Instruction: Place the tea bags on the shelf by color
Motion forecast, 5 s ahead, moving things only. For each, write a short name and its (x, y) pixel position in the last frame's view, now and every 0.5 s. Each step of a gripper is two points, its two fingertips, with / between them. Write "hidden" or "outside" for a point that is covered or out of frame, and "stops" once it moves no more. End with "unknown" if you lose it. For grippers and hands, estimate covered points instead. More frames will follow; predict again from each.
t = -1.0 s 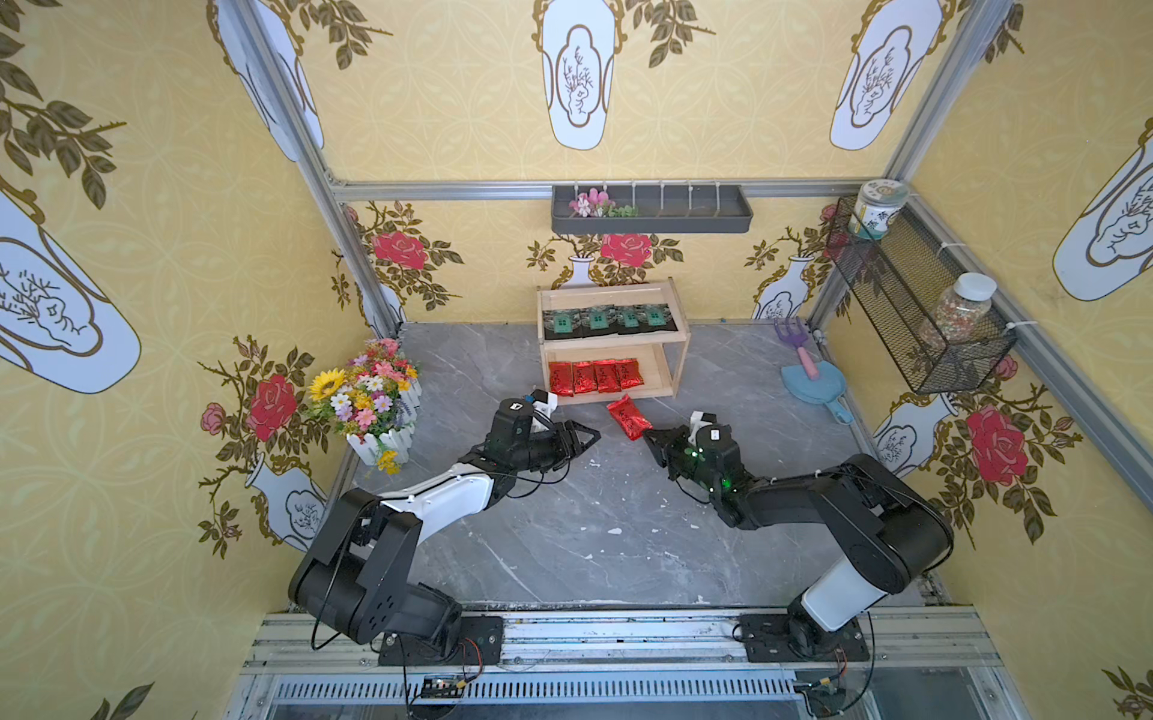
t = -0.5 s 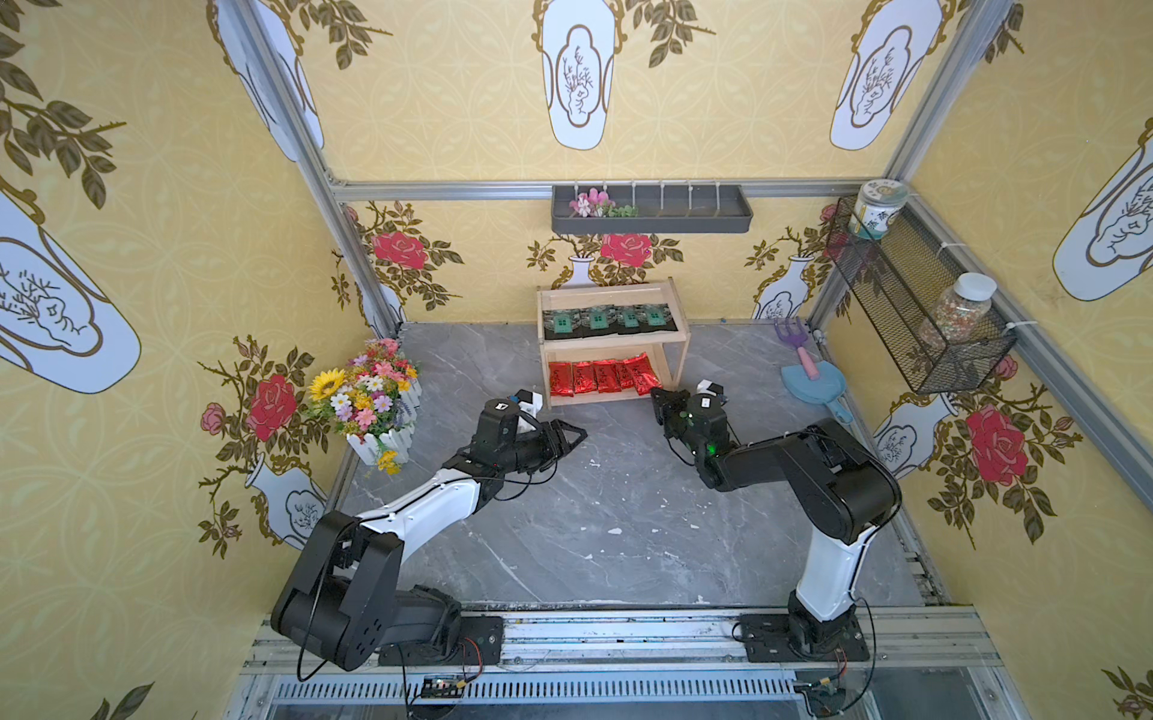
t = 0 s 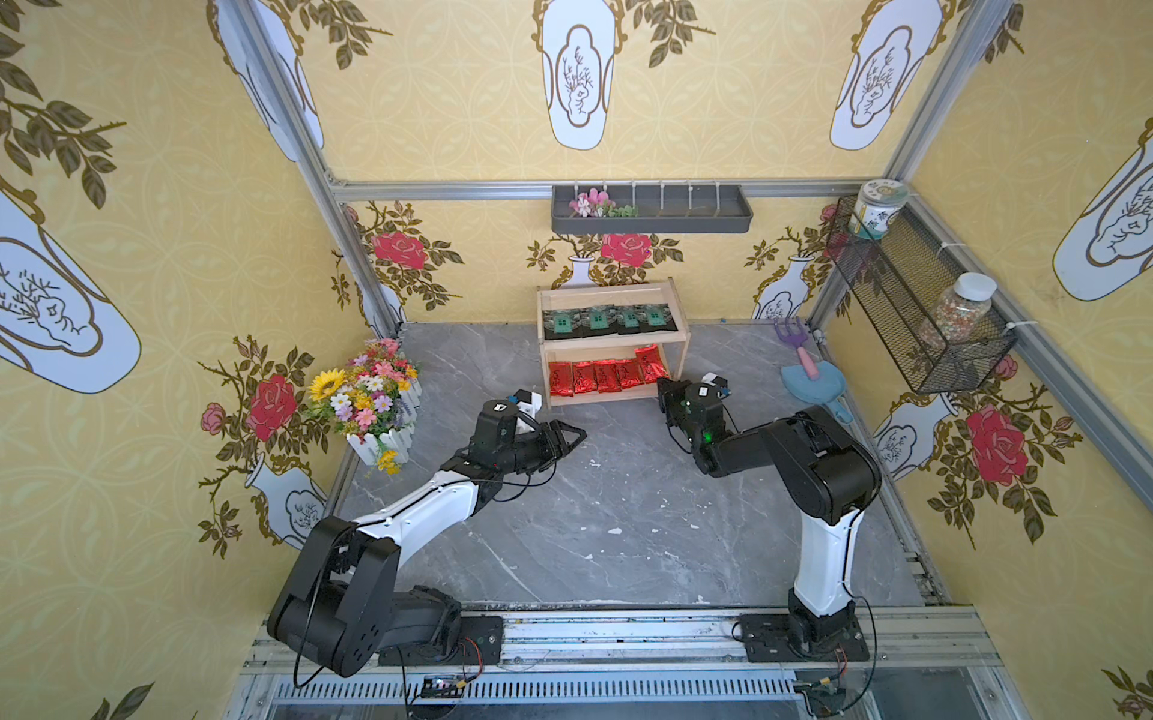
robot's left gripper: (570, 445)/(585, 434) (570, 445)/(585, 434) (569, 447)/(584, 436) (568, 447)/(584, 436) (567, 446)/(583, 435) (557, 433)/(574, 422) (501, 416)/(531, 403) (456, 420)/(490, 412) (440, 433)/(471, 423) (434, 435)/(465, 425) (430, 445)/(467, 436)
robot's right gripper: (660, 379)/(660, 380) (663, 379)/(663, 380) (662, 379)/(663, 380) (661, 382)/(661, 383) (658, 381)/(659, 389) (651, 396)/(661, 408) (688, 390)/(720, 404) (712, 420)/(758, 421) (748, 443)/(794, 447) stops

